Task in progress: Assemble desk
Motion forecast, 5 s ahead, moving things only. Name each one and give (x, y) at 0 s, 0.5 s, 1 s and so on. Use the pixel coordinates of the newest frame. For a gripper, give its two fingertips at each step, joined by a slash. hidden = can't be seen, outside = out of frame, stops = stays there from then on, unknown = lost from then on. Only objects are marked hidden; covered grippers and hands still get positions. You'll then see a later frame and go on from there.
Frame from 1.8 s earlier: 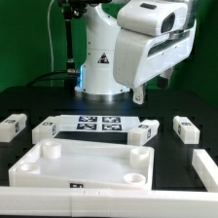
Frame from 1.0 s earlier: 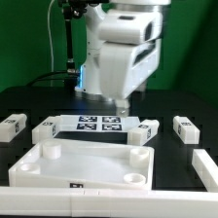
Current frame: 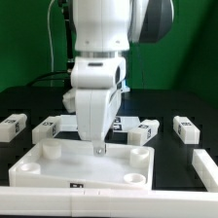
white square tabletop: (87, 166) (86, 166) (85, 167) (87, 168) (92, 169) (98, 169) (122, 170) (136, 171) (140, 172) stops
gripper: (101, 154)/(107, 140) (99, 165)/(105, 149) (101, 159)/(103, 154) (102, 157)/(103, 155) (105, 157)/(105, 156) (108, 157)/(108, 156) (130, 158)/(130, 156) (143, 160)/(142, 158) (143, 161)/(142, 157) (146, 151)/(147, 138) (172, 133)/(179, 122)

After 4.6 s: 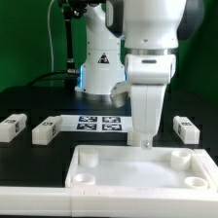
gripper: (148, 146)/(150, 133) (181, 133)/(188, 122) (186, 133)/(196, 123) (175, 133)/(203, 127) (175, 132)/(207, 127) (180, 129)/(211, 128) (177, 127)/(207, 127) (180, 131)/(210, 130) (176, 137)/(206, 136) (178, 137)/(202, 136) (184, 137)/(198, 136)

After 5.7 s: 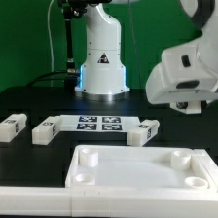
white tagged table leg: (186, 103) (187, 107) (191, 93) (196, 95) (200, 106) (201, 116) (208, 124) (210, 131) (207, 135) (205, 140) (204, 145)
gripper: (186, 105)/(200, 103) (188, 110)/(203, 108) (191, 86)/(208, 84) (190, 78)/(207, 76) (194, 77)/(213, 75) (197, 85)/(215, 84) (205, 88)/outside (210, 94)/outside (202, 104)/outside (204, 105)/outside (202, 113)/outside

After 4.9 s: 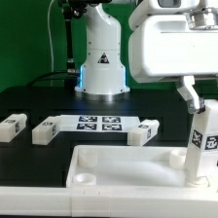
gripper: (202, 112)/outside (203, 115)/outside (203, 115)/outside (192, 115)/outside (195, 89)/outside (195, 100)/outside (195, 105)/outside (195, 111)/outside (193, 112)/outside (190, 121)/outside (195, 121)/outside

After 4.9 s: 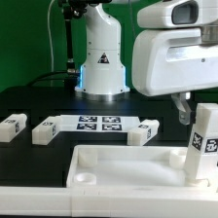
gripper: (191, 122)/outside (198, 121)/(216, 118) (194, 120)/(216, 119) (190, 119)/(212, 120) (195, 119)/(213, 122) (190, 117)/outside (186, 118)/outside (189, 122)/outside (187, 126)/outside (196, 125)/(216, 121) (195, 125)/(215, 122)

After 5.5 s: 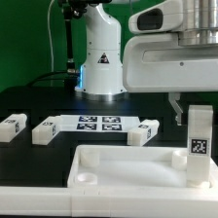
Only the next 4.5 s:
gripper: (189, 124)/(212, 124) (189, 123)/(207, 126) (193, 122)/(209, 126) (183, 121)/outside (184, 123)/outside (186, 126)/outside (196, 125)/(214, 122) (193, 125)/(215, 123) (191, 124)/(213, 126) (192, 123)/(209, 127)

